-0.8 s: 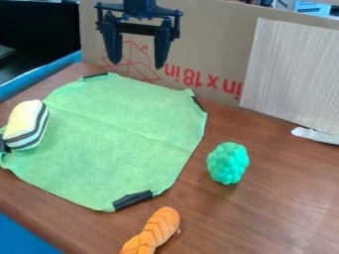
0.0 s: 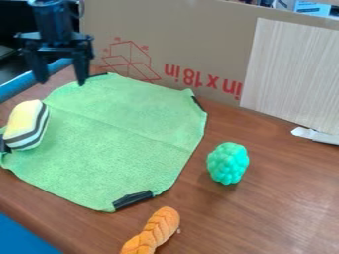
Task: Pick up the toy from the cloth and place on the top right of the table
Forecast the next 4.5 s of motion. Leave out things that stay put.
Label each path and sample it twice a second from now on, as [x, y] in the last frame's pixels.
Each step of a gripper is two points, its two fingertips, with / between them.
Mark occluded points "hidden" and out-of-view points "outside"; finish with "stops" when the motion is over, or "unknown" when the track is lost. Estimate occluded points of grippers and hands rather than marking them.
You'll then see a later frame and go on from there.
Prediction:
yellow striped plush cake: [26, 125] [26, 125] [26, 125] [22, 111] [19, 98] [66, 88] [158, 108] [232, 114] [259, 118] [261, 121]
black robot gripper: [42, 84]/[82, 86] [17, 100]/[56, 102] [5, 109]/[43, 111] [3, 98]/[39, 100] [1, 87]/[35, 89] [50, 78]/[83, 79] [143, 99]/[174, 100] [216, 105]/[247, 106] [242, 110]/[272, 110] [242, 116]/[278, 117]

